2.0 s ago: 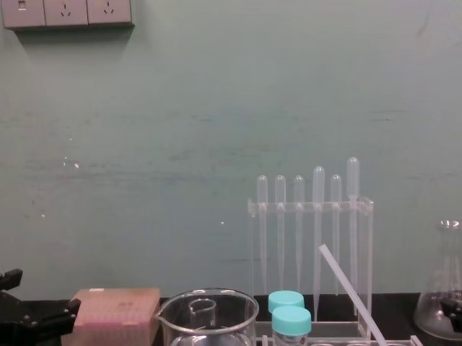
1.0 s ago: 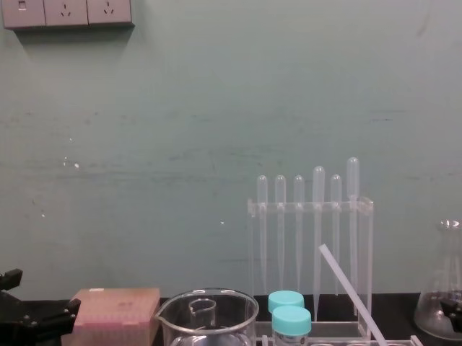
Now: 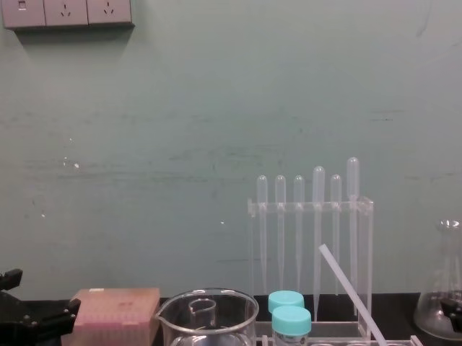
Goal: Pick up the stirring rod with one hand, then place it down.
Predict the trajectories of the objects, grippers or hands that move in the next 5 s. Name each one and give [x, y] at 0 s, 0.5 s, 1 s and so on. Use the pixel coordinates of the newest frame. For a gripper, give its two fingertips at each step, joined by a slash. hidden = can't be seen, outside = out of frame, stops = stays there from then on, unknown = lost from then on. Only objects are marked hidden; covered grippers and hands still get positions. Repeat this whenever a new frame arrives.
white stirring rod: [373, 329] [373, 329] [373, 329] [373, 329] [373, 329] [373, 329] [373, 329] [375, 327] [374, 298] [375, 267] [385, 248]
right gripper: [443, 304]/[461, 271] [446, 287]/[461, 251] [387, 255]/[424, 207] [345, 260]/[387, 219] [324, 291]/[357, 273] [320, 297]/[352, 283] [325, 293]/[347, 283] [335, 290]/[345, 286] [338, 257]/[345, 253] [341, 220]/[348, 216] [355, 201]/[362, 196]

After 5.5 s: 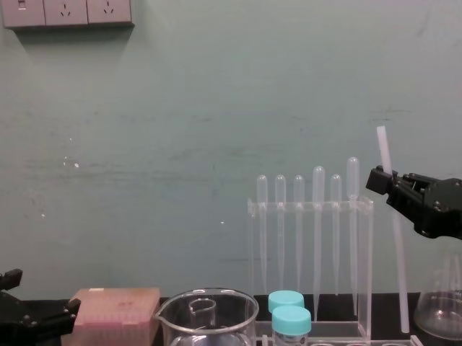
white stirring rod: [396, 229] [395, 228] [395, 227] [395, 226] [395, 226] [395, 226] [395, 227] [394, 228] [388, 254] [382, 281] [376, 316]
right gripper: [370, 181]/[376, 176] [369, 180]/[375, 175] [368, 178]/[375, 173] [368, 178]/[375, 173] [368, 178]/[375, 173] [368, 178]/[375, 173] [368, 178]/[374, 173] [367, 179]/[373, 174] [358, 208]/[364, 203] [350, 238]/[356, 233] [341, 278]/[347, 272]

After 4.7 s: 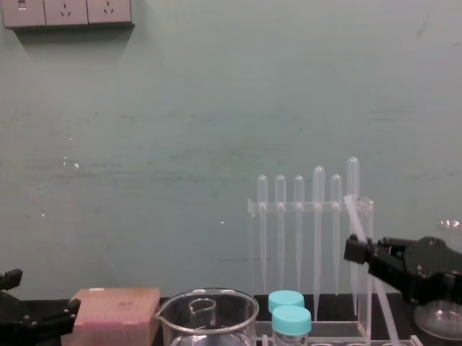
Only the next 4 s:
white stirring rod: [380, 291] [377, 319] [379, 327] [377, 328] stops
right gripper: [346, 249]/[352, 244] [342, 281]/[347, 275] [343, 290]/[348, 285] [335, 293]/[349, 278] [333, 272]/[355, 251] [368, 242]/[401, 227] [418, 272]/[460, 267] [420, 277]/[461, 274] [419, 274]/[461, 271]

